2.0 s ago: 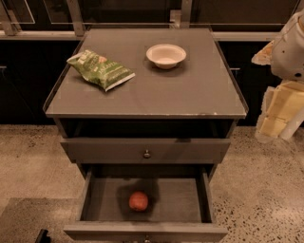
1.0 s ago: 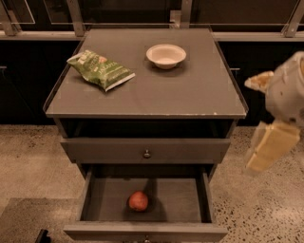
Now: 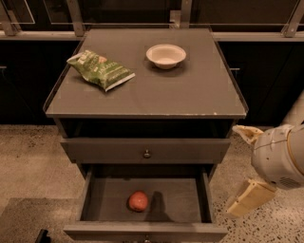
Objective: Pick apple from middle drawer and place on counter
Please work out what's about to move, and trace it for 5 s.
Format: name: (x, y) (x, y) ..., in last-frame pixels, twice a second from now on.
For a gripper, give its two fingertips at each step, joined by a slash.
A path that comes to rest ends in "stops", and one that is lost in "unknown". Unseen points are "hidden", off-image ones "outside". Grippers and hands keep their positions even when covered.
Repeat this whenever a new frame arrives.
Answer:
robot gripper: (233, 128)/(228, 215) (217, 146)/(209, 225) (202, 164)/(191, 234) (191, 178)/(178, 241) (189, 181)/(174, 241) (185, 183)/(170, 239) (176, 178)/(162, 231) (164, 173)/(153, 222) (157, 171)/(148, 219) (159, 170)/(147, 215) (158, 170)/(145, 214)

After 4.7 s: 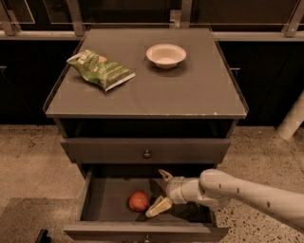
red apple: (138, 201) (138, 201) (138, 201) (138, 201) (138, 201) (138, 200) (138, 198) (138, 197) (137, 197) (137, 195) (142, 199)
robot gripper: (159, 170)/(147, 215) (157, 170)/(144, 214) (152, 171)/(138, 213) (145, 172)/(131, 213) (141, 173)/(126, 215) (138, 178)/(126, 213) (136, 182)/(126, 210) (134, 185)/(126, 208) (133, 185)/(126, 206) (133, 183)/(126, 203) (138, 186)/(129, 208)

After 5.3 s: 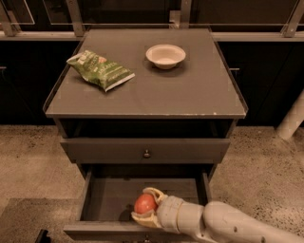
red apple: (146, 206) (149, 210) (151, 207) (159, 183) (160, 172) (161, 166) (166, 149) (169, 113) (167, 84) (165, 67) (165, 70)
robot gripper: (143, 191)/(132, 215) (146, 195)/(135, 220) (148, 192)/(137, 217) (154, 168)/(144, 194) (153, 155)/(144, 185) (154, 149)/(145, 180) (157, 131)/(150, 163) (160, 94)/(152, 128) (157, 66)/(149, 98) (156, 49)/(148, 79) (158, 54)/(149, 81)

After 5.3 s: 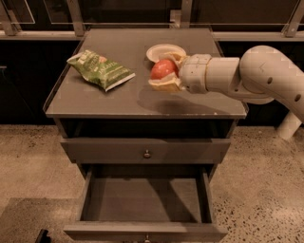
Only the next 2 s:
red apple: (164, 73) (164, 76) (164, 77) (162, 79) (157, 82)
robot gripper: (159, 57)/(149, 82) (159, 61)/(149, 85) (159, 63)/(149, 85) (162, 59)/(149, 91) (172, 49)/(150, 106)

